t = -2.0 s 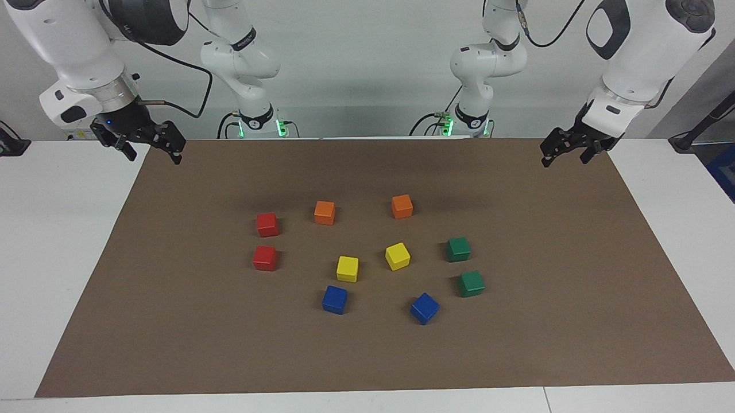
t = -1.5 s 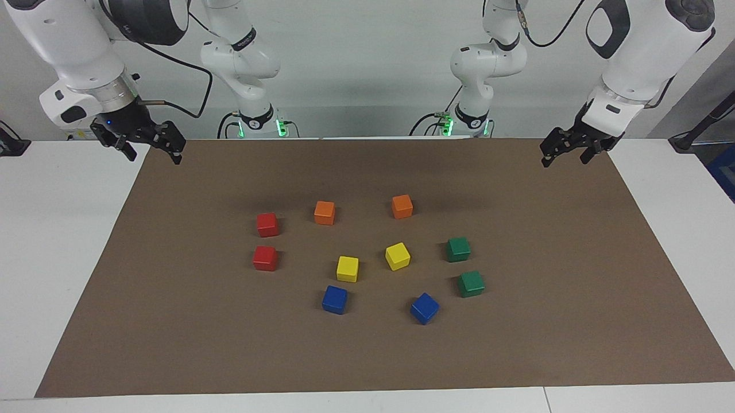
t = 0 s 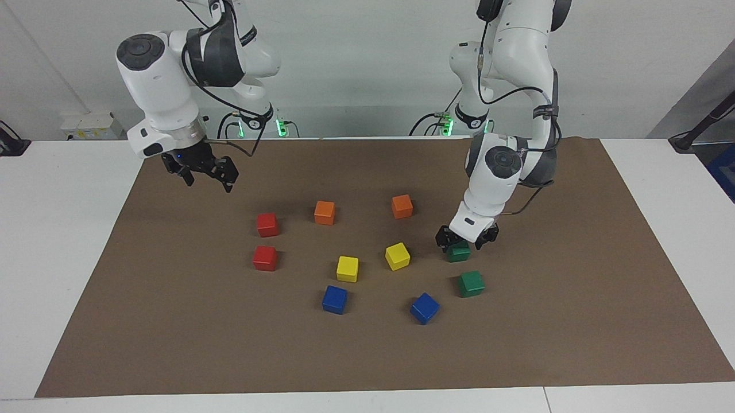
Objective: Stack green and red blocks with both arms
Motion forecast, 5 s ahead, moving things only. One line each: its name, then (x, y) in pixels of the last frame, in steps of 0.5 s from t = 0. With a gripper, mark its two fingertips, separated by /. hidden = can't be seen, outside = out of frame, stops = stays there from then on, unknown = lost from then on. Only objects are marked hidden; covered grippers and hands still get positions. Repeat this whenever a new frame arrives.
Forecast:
red cube: (268, 225) (268, 225) (268, 225) (268, 225) (267, 225) (261, 224) (185, 219) (175, 235) (178, 240) (186, 243) (188, 243)
green cube: (458, 249) (458, 249) (460, 249) (480, 251) (572, 243) (588, 249) (582, 252) stops
robot's left gripper: (445, 252)/(476, 249) (440, 254)/(469, 249) (443, 253)/(464, 249) (461, 255)/(478, 252) (564, 240)/(582, 238) (573, 248)/(591, 248) (569, 252)/(587, 253) (564, 252)/(589, 254) (570, 240)/(605, 242) (476, 261)/(506, 253) (469, 286)/(499, 277)
robot's right gripper: (194, 184)/(229, 190) (235, 204)/(266, 209) (245, 212)/(277, 213) (248, 217)/(278, 217) (257, 222)/(285, 221) (256, 223)/(273, 223) (174, 216)/(194, 214) (164, 232)/(184, 231) (168, 237)/(187, 236) (176, 240)/(194, 239) (177, 241)/(196, 240)

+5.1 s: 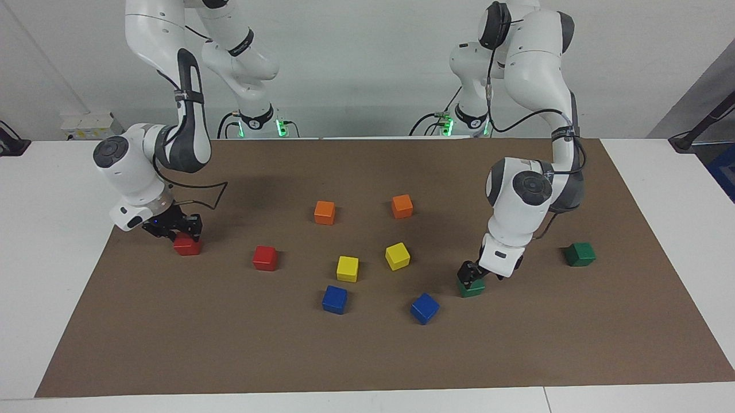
red cube: (265, 258) (265, 258) (265, 258) (265, 258) (265, 258) (265, 258) (265, 258) (260, 254) (248, 244) (188, 224) (178, 225)
green cube: (471, 283) (471, 283) (471, 283) (500, 274) (577, 248) (591, 247) (589, 247) (591, 247) (595, 247) (591, 251) (589, 247)
robot's left gripper: (469, 287)/(499, 279) (463, 290)/(492, 282) (460, 292)/(486, 286) (465, 292)/(483, 288) (562, 255)/(581, 253) (580, 250)/(599, 252) (578, 252)/(597, 254) (584, 250)/(603, 252) (585, 250)/(603, 251) (579, 258)/(598, 260) (577, 253)/(596, 254)
robot's right gripper: (177, 241)/(196, 240) (170, 239)/(202, 237) (203, 231)/(235, 231) (232, 227)/(264, 229) (236, 237)/(268, 238) (241, 246)/(273, 246) (245, 255)/(277, 255) (253, 260)/(272, 260) (244, 247)/(262, 248) (175, 222)/(196, 221) (168, 226)/(188, 225)

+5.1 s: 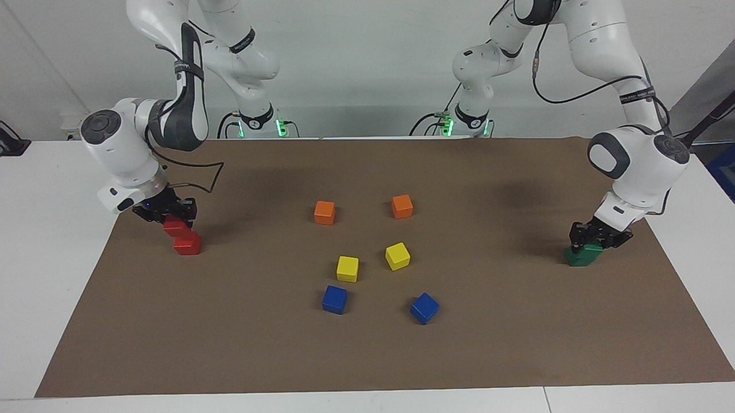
robot's left gripper: (577, 252)/(596, 254) (577, 252)/(596, 253) (578, 252)/(596, 253) (579, 252)/(597, 253) (578, 252)/(597, 253) (575, 249)/(606, 251) (584, 243)/(618, 246) (587, 210)/(623, 210) (568, 178)/(604, 177) (565, 171)/(601, 170) (556, 160)/(592, 159)
robot's right gripper: (170, 226)/(189, 225) (172, 227)/(192, 226) (172, 232)/(192, 231) (170, 235)/(189, 234) (170, 236)/(190, 235) (172, 236)/(191, 235) (172, 236)/(191, 235) (164, 234)/(197, 232) (166, 229)/(200, 228) (155, 193)/(195, 191) (143, 147)/(186, 146)

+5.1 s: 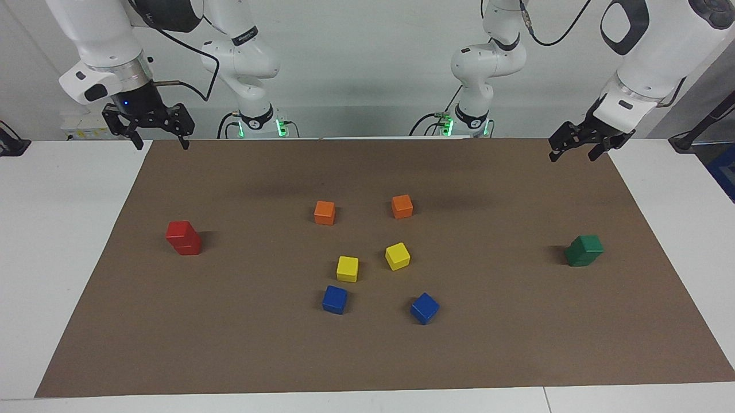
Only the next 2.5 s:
robot's right gripper: (143, 147)/(185, 147) (149, 147)/(191, 148) (150, 148)/(191, 149) (162, 150)/(203, 150) stops

